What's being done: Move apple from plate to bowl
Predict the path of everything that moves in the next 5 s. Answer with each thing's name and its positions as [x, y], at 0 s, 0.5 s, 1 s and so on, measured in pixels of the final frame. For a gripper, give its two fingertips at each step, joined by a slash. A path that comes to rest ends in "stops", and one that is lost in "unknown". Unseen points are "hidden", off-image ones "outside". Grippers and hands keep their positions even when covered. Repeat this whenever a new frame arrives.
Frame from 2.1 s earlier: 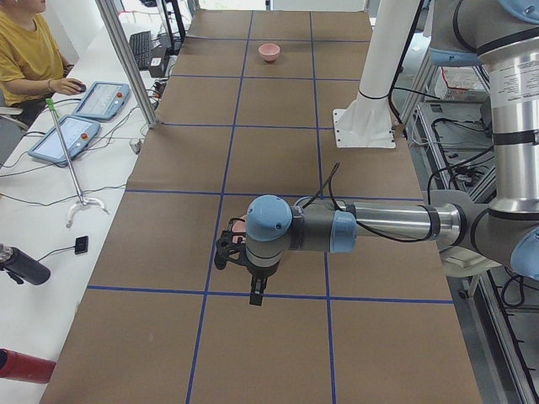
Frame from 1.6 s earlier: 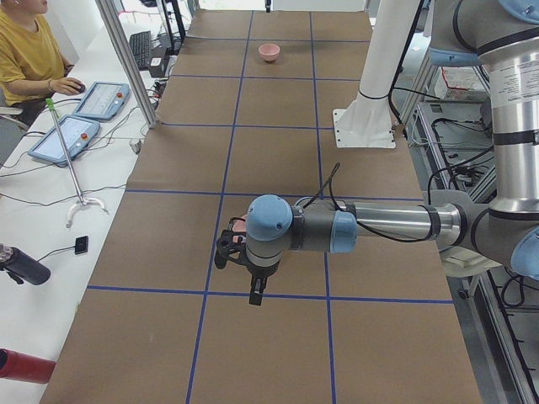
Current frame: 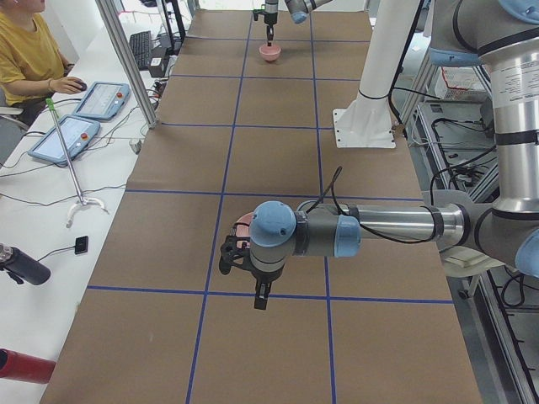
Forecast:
small pink bowl: [269, 52] [264, 50] [258, 63] [255, 83] [260, 97] [264, 111] [267, 120] stops
left gripper: [260, 309]/[262, 299] [260, 309]/[262, 299] [260, 309]/[262, 299] [260, 309]/[262, 299] [260, 309]/[262, 299] [260, 309]/[262, 299] [257, 302]/[259, 292] [247, 283]/[250, 273] [237, 264]/[241, 254] [231, 247]/[235, 238] [239, 240]/[243, 231]
right gripper: [269, 47]/[269, 45] [264, 45]/[264, 43] [258, 58]/[258, 55] [258, 77]/[258, 74] [261, 90]/[262, 87] [265, 104]/[265, 101] [266, 104]/[267, 101] [263, 77]/[263, 74] [259, 51]/[260, 47] [259, 27]/[259, 24] [269, 18]/[269, 15]

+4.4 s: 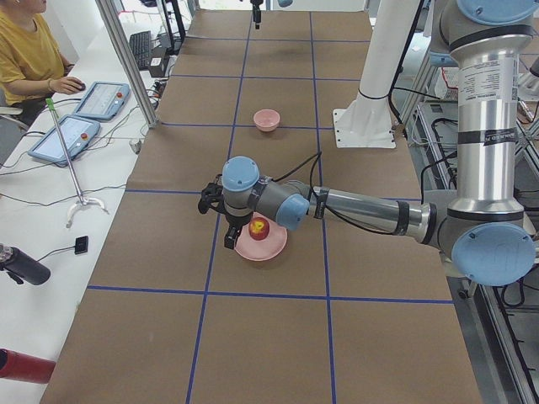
red and yellow apple: [259, 228] [259, 228] [259, 228] [259, 228] [259, 228] [259, 227] [257, 208] [260, 172] [265, 138] [266, 118] [266, 113]
left gripper: [229, 248]/[233, 239] [237, 242]/[241, 233] [245, 235]/[250, 226] [248, 236]/[253, 227] [248, 239]/[255, 229] [250, 237]/[256, 228] [249, 217]/[255, 209] [253, 180]/[258, 172] [262, 145]/[264, 138] [264, 124]/[265, 117] [266, 118]/[266, 112]
right gripper: [257, 29]/[257, 26] [267, 20]/[267, 17] [278, 11]/[278, 8] stops

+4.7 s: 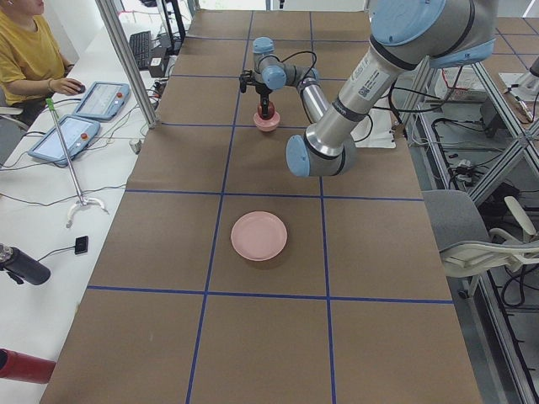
left gripper: [265, 116]/[265, 110] [266, 119]/[266, 114] [266, 123]/[266, 117] [266, 124]/[266, 118] [266, 125]/[266, 118] [266, 125]/[266, 118] [259, 140]/[261, 133] [244, 176]/[247, 169] [233, 226]/[236, 218] [236, 252]/[239, 243] [240, 267]/[243, 258]

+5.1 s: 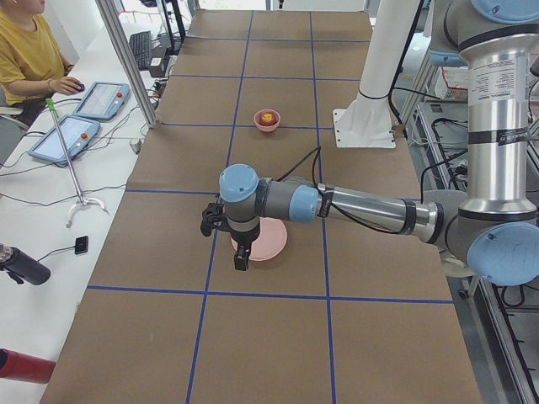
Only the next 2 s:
left gripper: [241, 270]/[243, 261] [253, 284]/[254, 274] [261, 293]/[262, 283] stops

